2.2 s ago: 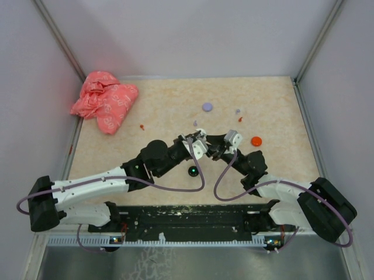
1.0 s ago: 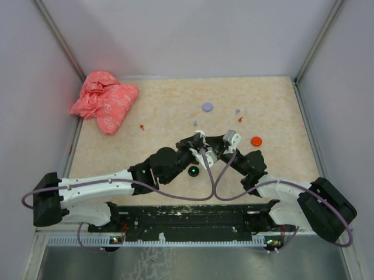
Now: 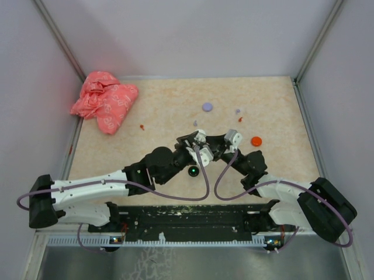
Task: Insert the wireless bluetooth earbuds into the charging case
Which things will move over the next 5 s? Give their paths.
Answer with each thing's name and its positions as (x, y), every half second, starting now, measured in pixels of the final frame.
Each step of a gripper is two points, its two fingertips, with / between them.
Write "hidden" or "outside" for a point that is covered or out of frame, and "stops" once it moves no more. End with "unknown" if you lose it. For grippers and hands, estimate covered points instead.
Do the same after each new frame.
white charging case: (200, 135) (200, 134) (199, 135) (198, 136) (197, 137) (196, 138) (193, 139) (190, 141) (190, 143) (200, 151) (208, 163)
robot's left gripper: (200, 133)/(207, 144) (193, 130)/(204, 147) (180, 119)/(195, 138) (182, 122)/(197, 140) (183, 122)/(197, 140) (183, 121)/(198, 139) (184, 127)/(192, 145) (191, 136)/(193, 153) (191, 139)/(191, 156) (168, 121)/(182, 133) (150, 121)/(168, 130)
robot's right gripper: (195, 139)/(198, 135) (195, 138)/(198, 134) (194, 139)/(197, 135) (193, 140)/(196, 136) (193, 141)/(195, 137) (192, 142)/(194, 138) (188, 143)/(190, 139) (186, 146)/(187, 141) (186, 145)/(188, 141) (197, 149)/(199, 147) (207, 170)/(210, 170)

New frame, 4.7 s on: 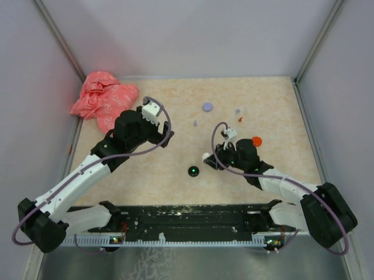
white charging case: (207, 157) (209, 169) stops
orange charging case: (256, 141) (256, 141) (256, 141) (256, 141) (256, 141) (256, 141) (254, 149) (252, 157) (251, 159) (249, 158) (248, 158)
robot's left gripper: (156, 122)/(173, 132) (146, 121)/(165, 129) (140, 120)/(160, 127) (138, 119)/(158, 126) (138, 120)/(158, 126) (138, 120)/(158, 126) (139, 120)/(159, 127) stops
robot's right gripper: (205, 160)/(208, 159) (206, 172)/(209, 172) (204, 169)/(212, 168) (213, 153)/(230, 152) (246, 134)/(262, 138) (247, 129)/(260, 133) (243, 138)/(255, 142) (241, 148)/(254, 151) (242, 151)/(256, 155) (238, 160)/(253, 164) (239, 158)/(254, 161)

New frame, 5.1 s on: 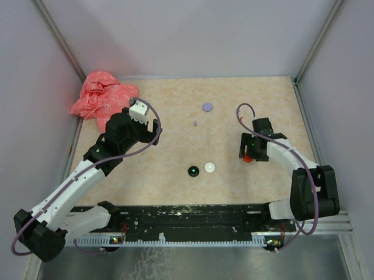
orange charging case: (248, 157) (248, 157) (244, 158) hidden hidden hidden hidden (189, 140) (188, 139) (182, 137) (181, 135)
robot's left gripper: (142, 121)/(161, 128) (142, 121)/(161, 129) (146, 123)/(164, 131) (160, 128)/(175, 135) (172, 133)/(185, 137) (182, 136)/(190, 137) (185, 137)/(189, 137) (185, 137)/(189, 138) (186, 139)/(187, 140) (179, 134)/(181, 136) (178, 132)/(180, 134)
robot's right gripper: (240, 157)/(255, 159) (241, 157)/(254, 158) (239, 159)/(249, 159) (223, 151)/(233, 149) (204, 145)/(214, 141) (192, 144)/(200, 138) (186, 144)/(195, 137) (184, 145)/(193, 138) (184, 146)/(192, 139) (186, 143)/(197, 133) (187, 152)/(193, 138)

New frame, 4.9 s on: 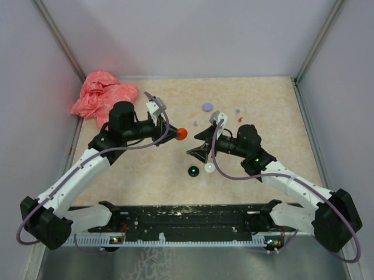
orange charging case: (181, 134) (183, 139) (184, 145) (185, 146) (184, 145) (190, 142) (198, 138) (201, 138) stops
robot's left gripper: (178, 131)/(179, 133) (182, 137)/(182, 140) (184, 143)/(184, 145) (181, 135)/(183, 145) (178, 126)/(183, 136) (169, 119)/(180, 130) (143, 122)/(158, 123) (133, 125)/(144, 123) (136, 126)/(143, 125) (138, 127)/(142, 126) (142, 129)/(144, 128)
robot's right gripper: (187, 151)/(194, 137) (184, 150)/(187, 137) (184, 149)/(184, 145) (184, 151)/(184, 146) (184, 151)/(184, 147) (187, 148)/(188, 144) (197, 142)/(200, 139) (201, 143)/(203, 140) stops

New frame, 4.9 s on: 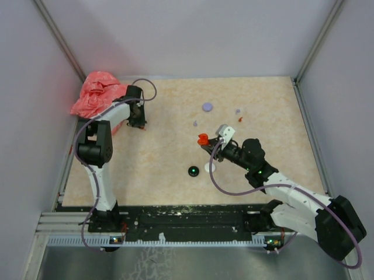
orange charging case: (203, 139) (202, 139) (200, 138) (197, 137) (196, 137) stops
orange earbud: (144, 128) (155, 126) (165, 123) (181, 127) (193, 136) hidden hidden hidden hidden hidden hidden
robot's left gripper: (141, 127)/(143, 127) (151, 124)/(153, 124) (164, 117)/(166, 118) (184, 122)/(185, 124) (195, 132)/(196, 135) (198, 134)/(199, 136) (198, 133)/(199, 135) (199, 135)/(200, 139) (199, 135)/(202, 143) (188, 128)/(194, 141) (177, 132)/(181, 143)
robot's right gripper: (202, 144)/(205, 141) (201, 145)/(204, 141) (199, 143)/(201, 140) (196, 142)/(198, 138) (194, 141)/(196, 137) stops

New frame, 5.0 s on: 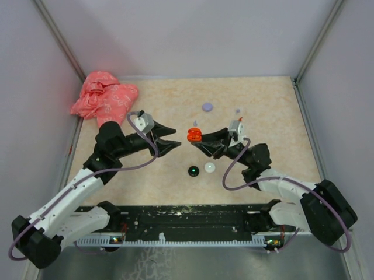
orange charging case: (194, 135) (191, 135) (189, 135) (187, 134) (187, 133) (187, 136) (188, 138) (187, 139) (187, 139) (187, 137) (184, 135)
robot's left gripper: (176, 131)/(181, 143) (183, 135)/(185, 145) (185, 137)/(186, 142) (184, 137)/(184, 141) (183, 139)/(183, 139) stops
robot's right gripper: (193, 140)/(194, 136) (190, 140)/(191, 136) (187, 141)/(187, 137) (184, 140)/(185, 136) (184, 140)/(184, 136) (185, 144)/(185, 137) stops

